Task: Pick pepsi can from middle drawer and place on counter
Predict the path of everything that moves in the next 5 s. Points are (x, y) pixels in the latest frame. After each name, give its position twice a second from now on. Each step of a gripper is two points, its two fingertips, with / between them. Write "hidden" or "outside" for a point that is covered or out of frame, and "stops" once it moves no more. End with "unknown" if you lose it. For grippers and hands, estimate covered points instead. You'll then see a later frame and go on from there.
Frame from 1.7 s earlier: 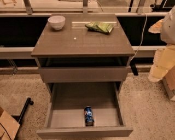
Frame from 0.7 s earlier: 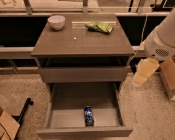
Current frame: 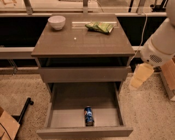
robot gripper: (132, 88)/(141, 53) (124, 94)/(138, 65) (119, 97)/(135, 71) (114, 97)/(131, 74) (101, 97)/(122, 77) (96, 97)/(117, 79) (94, 98)/(116, 82) (94, 100)/(117, 85) (94, 103)/(118, 91) (94, 103)/(119, 93) (93, 103)/(119, 97)

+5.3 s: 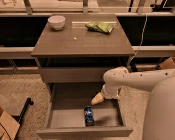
blue pepsi can: (89, 116) (89, 116) (89, 116) (89, 116) (89, 116) (89, 116) (92, 117) (93, 116) (94, 116) (101, 111) (112, 103)
robot gripper: (92, 104)/(119, 99) (90, 104)/(116, 101) (87, 104)/(113, 102) (85, 106)/(110, 105) (84, 110)/(106, 110) (82, 114)/(102, 114) (86, 117)/(101, 117) (87, 116)/(101, 115) (89, 114)/(100, 113) (96, 108)/(106, 107) (106, 100)/(115, 98)

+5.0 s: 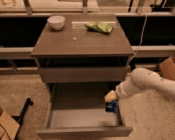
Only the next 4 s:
blue pepsi can: (112, 103) (122, 88) (130, 67) (129, 65) (124, 55) (116, 45) (107, 39) (103, 33) (100, 31)
robot gripper: (106, 100)/(115, 98) (115, 84)/(124, 81) (122, 64)/(130, 60) (121, 61)/(129, 57) (116, 52)/(124, 48) (109, 43)/(117, 39) (100, 37)/(108, 33) (96, 31)/(104, 27) (94, 28)/(102, 24)

